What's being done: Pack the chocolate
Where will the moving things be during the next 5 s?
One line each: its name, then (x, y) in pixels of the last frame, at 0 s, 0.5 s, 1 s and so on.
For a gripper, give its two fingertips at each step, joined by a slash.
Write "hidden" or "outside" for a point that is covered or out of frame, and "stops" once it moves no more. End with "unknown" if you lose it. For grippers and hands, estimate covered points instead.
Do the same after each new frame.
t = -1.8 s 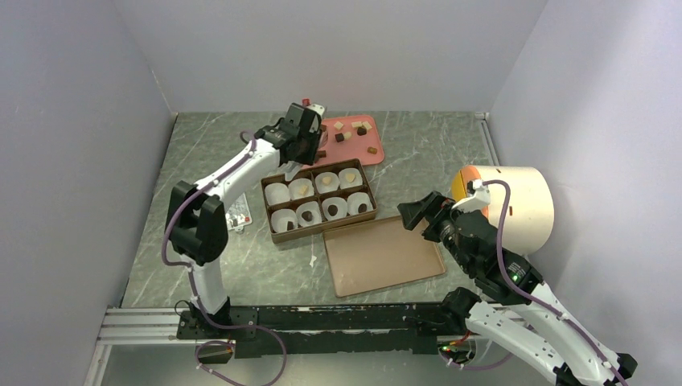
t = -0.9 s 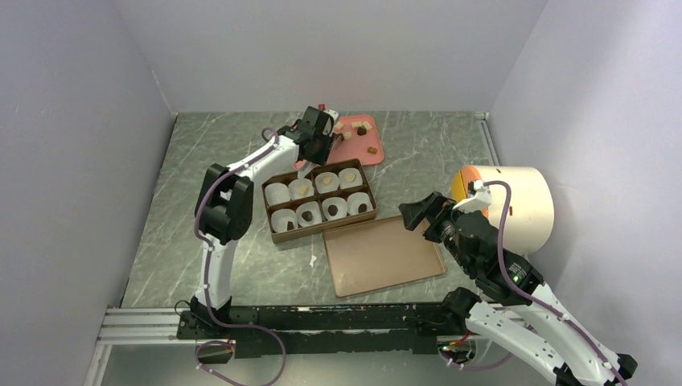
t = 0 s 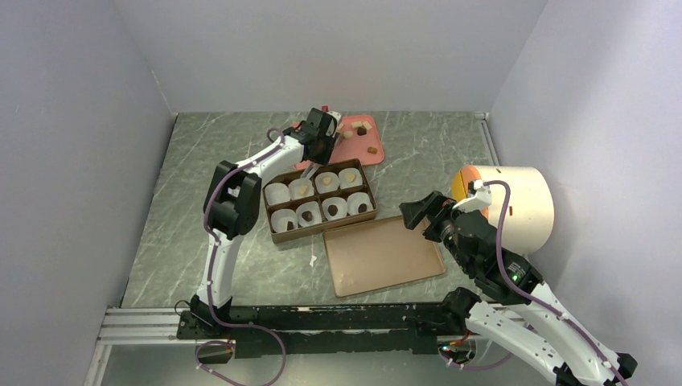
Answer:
dark chocolate piece: (339, 138) (339, 138) (337, 132) (334, 127) (324, 130) (310, 143) (295, 157) hidden hidden hidden hidden
metal tongs: (322, 157) (322, 157) (320, 153) (317, 151) (308, 155) (293, 169) (278, 183) (268, 195) (261, 206) (259, 210) (255, 207)
robot's left gripper: (317, 157)/(326, 161) (318, 158)/(326, 161) (317, 156)/(325, 159) (315, 147)/(324, 150) (304, 153)/(314, 156) (290, 170)/(300, 172) (273, 185)/(283, 188) (264, 205)/(274, 207) (257, 212)/(268, 214) stops

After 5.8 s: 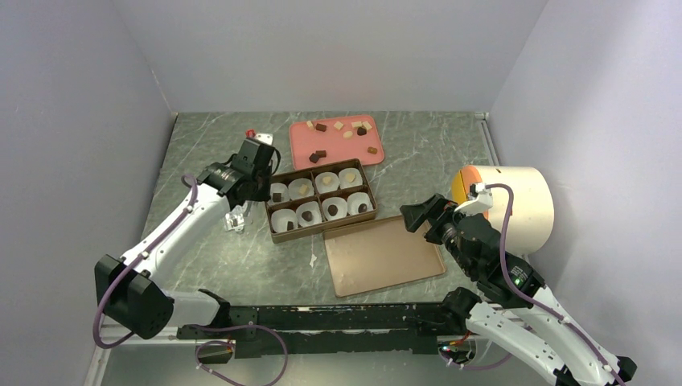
metal tongs: (246, 199) (235, 195) (219, 208) (201, 217) (202, 229) (206, 241) (210, 251) stops
robot's left gripper: (253, 191)/(263, 192) (231, 180)/(241, 179) (209, 204)/(220, 201) (193, 221)/(201, 217) (187, 235)/(201, 223) (190, 246)/(204, 233) (187, 251)/(208, 231) (195, 218)/(217, 196) (250, 193)/(270, 186) (244, 191)/(268, 185) (243, 194)/(268, 187)
robot's right gripper: (403, 206)/(428, 215) (403, 206)/(429, 215) (404, 206)/(431, 215) (407, 207)/(434, 215) (409, 207)/(436, 215) (408, 207)/(436, 215) (408, 207)/(435, 215) (399, 209)/(426, 217) (370, 223)/(387, 226) (341, 246)/(356, 245) (323, 262)/(335, 259)

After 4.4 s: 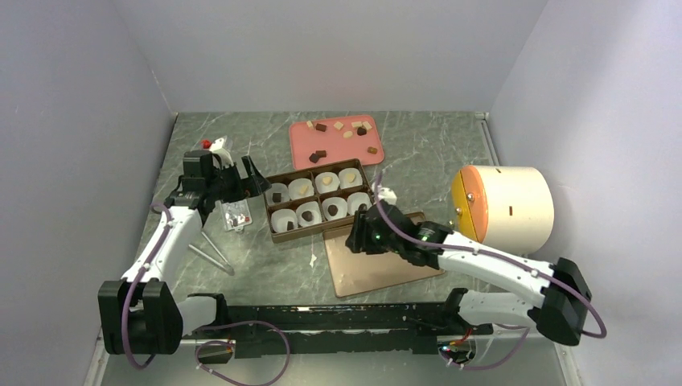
bronze box lid: (384, 255) (384, 255) (384, 255) (383, 254) (382, 253) (354, 248) (319, 240) (310, 203) (305, 173) (305, 139) (307, 132)
robot's left gripper: (245, 191)/(269, 184) (243, 194)/(268, 187) (242, 194)/(267, 187) (241, 194)/(266, 187) (241, 194)/(266, 186) (241, 193)/(265, 186) (254, 184)/(272, 174) (250, 177)/(264, 164) (262, 175)/(272, 164) (284, 166)/(281, 165) (310, 169)/(305, 162)
robot's right gripper: (347, 242)/(362, 242) (326, 261)/(338, 258) (324, 266)/(333, 263) (325, 266)/(329, 264) (326, 266)/(327, 266) (307, 251)/(307, 251) (302, 236)/(302, 236) (294, 199)/(295, 199) (294, 164)/(294, 164) (306, 128)/(306, 128) (308, 122)/(308, 122)

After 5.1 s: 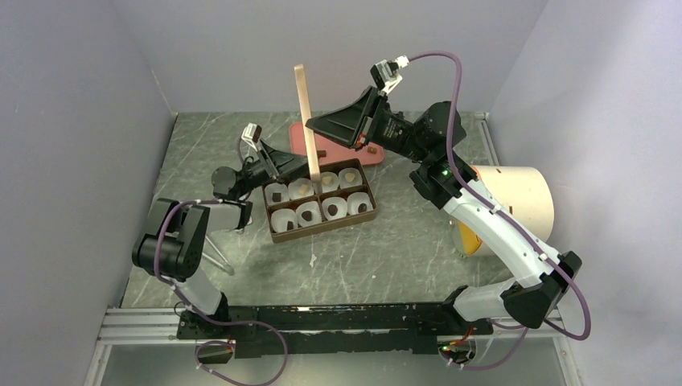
bronze box lid: (308, 130) (315, 129) (321, 128) (326, 127) (331, 126) (337, 131) (343, 139) (343, 142) (330, 146) (329, 160) (315, 167)
robot's left gripper: (314, 164)/(309, 158) (322, 161)/(317, 154) (322, 158)/(315, 151) (322, 152)/(314, 145) (315, 148)/(307, 139) (306, 154)/(301, 142) (304, 165)/(301, 153) (300, 165)/(298, 154) (303, 160)/(302, 156) (299, 167)/(299, 165) (288, 168)/(289, 167)
robot's right gripper: (308, 121)/(308, 121) (308, 119)/(308, 119) (310, 115)/(310, 115) (319, 116)/(319, 117) (349, 115)/(348, 115) (373, 112)/(373, 112) (386, 119)/(386, 119) (394, 124)/(394, 124) (387, 148)/(388, 149) (382, 163)/(383, 163) (388, 155)/(391, 158)

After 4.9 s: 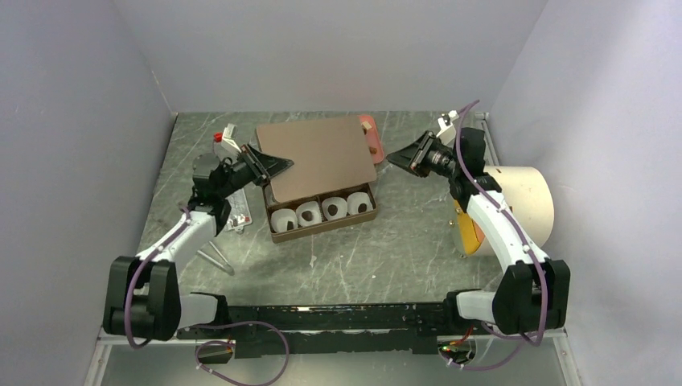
bronze box lid: (315, 159) (315, 184) (319, 187) (323, 190) (322, 187) (321, 189) (315, 193) stops
robot's left gripper: (291, 163)/(292, 161) (289, 185)/(290, 183) (288, 179)/(289, 177) (295, 190)/(295, 188) (294, 186)/(295, 184) (291, 188)/(292, 186) (278, 203)/(285, 194) (255, 201)/(274, 185) (258, 207)/(278, 195) (261, 205)/(276, 197) (263, 201)/(275, 194)
robot's right gripper: (388, 156)/(390, 158) (385, 157)/(396, 166) (384, 157)/(398, 170) (380, 160)/(397, 172) (378, 164)/(395, 175) (373, 174)/(391, 182) (366, 184)/(383, 190) (363, 187)/(379, 191) (359, 186)/(374, 189) stops

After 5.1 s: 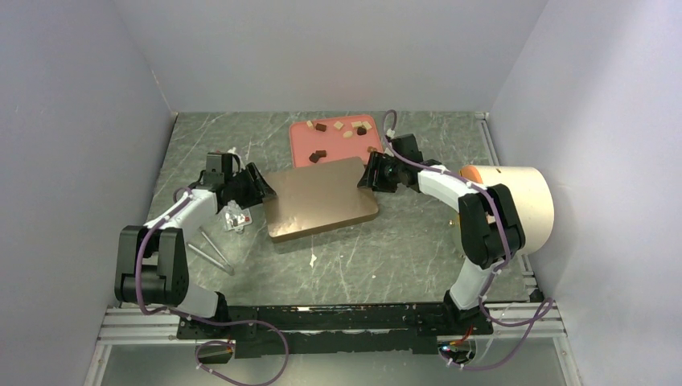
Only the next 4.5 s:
robot's left gripper: (262, 200)/(275, 193) (264, 198)/(272, 193) (263, 195)/(270, 191) (262, 195)/(269, 191) (263, 198)/(270, 194) (266, 204)/(273, 201) (267, 196)/(275, 193) (280, 211)/(287, 209) (277, 205)/(284, 203) (274, 196)/(282, 193)
robot's right gripper: (358, 186)/(370, 189) (361, 187)/(372, 189) (360, 183)/(372, 185) (359, 182)/(371, 184) (360, 185)/(374, 187) (365, 189)/(377, 191) (366, 189)/(377, 190) (369, 194)/(380, 195) (369, 194)/(380, 195) (369, 182)/(380, 183)

